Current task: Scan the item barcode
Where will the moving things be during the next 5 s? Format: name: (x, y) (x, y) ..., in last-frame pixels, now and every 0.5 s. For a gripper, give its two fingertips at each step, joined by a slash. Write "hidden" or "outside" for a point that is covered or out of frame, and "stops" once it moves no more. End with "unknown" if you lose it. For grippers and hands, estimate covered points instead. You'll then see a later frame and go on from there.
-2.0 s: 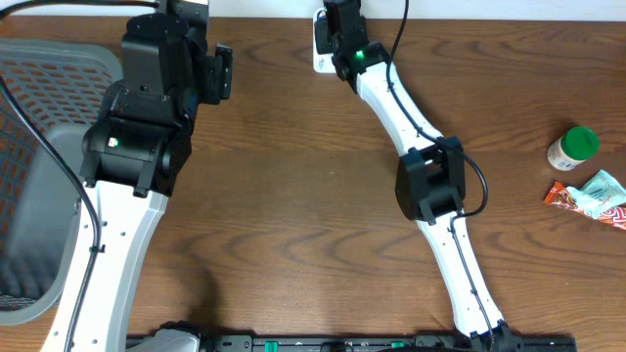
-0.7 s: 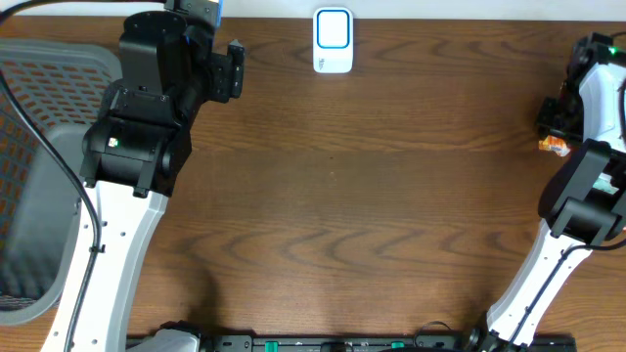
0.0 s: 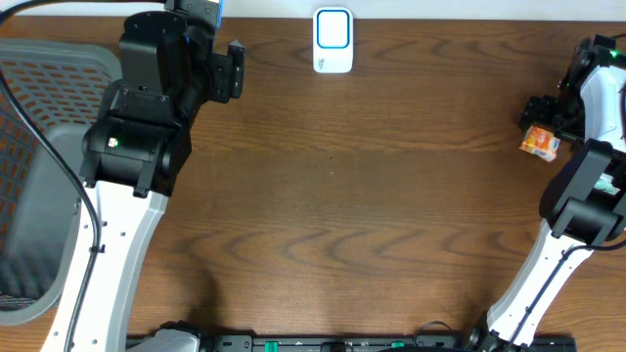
robot's left gripper: (180, 34)/(233, 45) (165, 23)/(222, 33) (1, 91)/(97, 88) outside/(95, 123) outside/(46, 205) outside/(67, 198) outside/(61, 265) outside/(92, 286) outside/(116, 340) (24, 343)/(127, 321) (124, 317)/(190, 311)
robot's right gripper: (528, 128)/(572, 146) (539, 75)/(588, 94) outside outside outside (556, 129)/outside (564, 291)/outside (566, 260)/outside (539, 321)/outside (547, 336)/outside (543, 273)/(619, 275)

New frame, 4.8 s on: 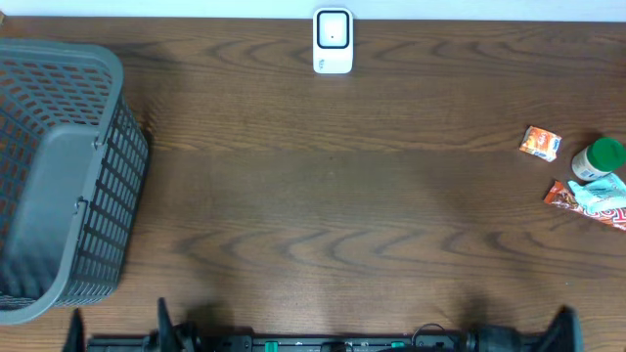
robot's left gripper: (80, 305)/(157, 295) (129, 323)/(199, 317) (129, 323)/(199, 317) (129, 323)/(199, 317) (129, 323)/(199, 317) (128, 322)/(198, 316) (134, 244)/(201, 250) (161, 205)/(216, 212) (165, 200)/(218, 206) (160, 199)/(213, 202) (160, 199)/(213, 201)
robot's right gripper: (569, 299)/outside (542, 238)/(614, 242) (506, 183)/(551, 186) (486, 190)/(523, 208) stops

